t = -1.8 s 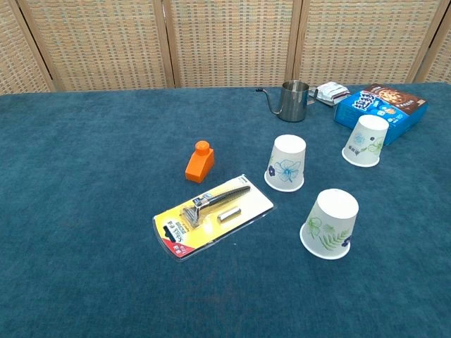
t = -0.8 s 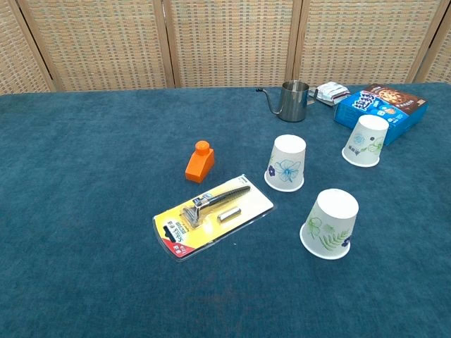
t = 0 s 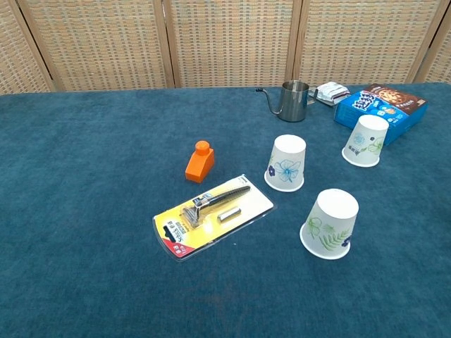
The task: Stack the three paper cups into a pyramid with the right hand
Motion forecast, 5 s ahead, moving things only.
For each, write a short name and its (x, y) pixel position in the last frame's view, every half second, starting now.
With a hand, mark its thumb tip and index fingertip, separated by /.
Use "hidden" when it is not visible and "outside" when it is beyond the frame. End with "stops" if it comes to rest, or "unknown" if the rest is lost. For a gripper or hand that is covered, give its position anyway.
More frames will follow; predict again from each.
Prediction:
white paper cup with green fern print: (329, 224) (329, 224) (329, 224) (329, 224) (329, 224) (329, 225) (333, 204) (354, 165) (340, 154) (330, 155) (327, 157)
silver and black robot hand: outside outside (407, 220)/(360, 139) (374, 234)/(332, 164) (358, 237)/(325, 182) (350, 236)/(329, 192) (350, 212)/(334, 172) (369, 171)/(356, 134) (353, 158)/(342, 125) (341, 158)/(332, 127) (340, 161)/(325, 122)

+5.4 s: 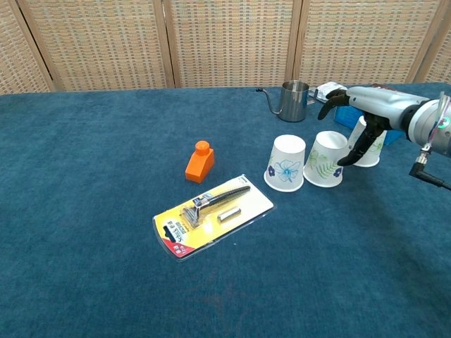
white paper cup with blue and green flowers: (365, 141) (365, 141) (365, 141) (365, 141) (365, 141) (363, 142) (366, 126) (367, 107) (366, 88) (327, 110) (319, 120)
silver and black robot hand: (339, 163)/(319, 118) (367, 138)/(345, 93) (386, 125)/(364, 84) (386, 138)/(366, 104) (383, 141)/(370, 113) (377, 143)/(366, 117) (380, 127)/(371, 100) (384, 109)/(373, 77) (388, 90)/(374, 53) (346, 113)/(333, 75) (336, 122)/(325, 88)

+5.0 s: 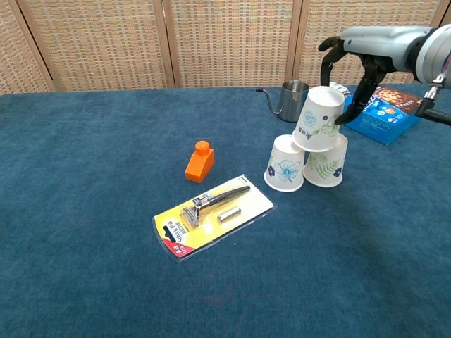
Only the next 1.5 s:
silver and black robot hand: (336, 122)/(325, 88) (330, 124)/(314, 88) (384, 115)/(359, 59) outside

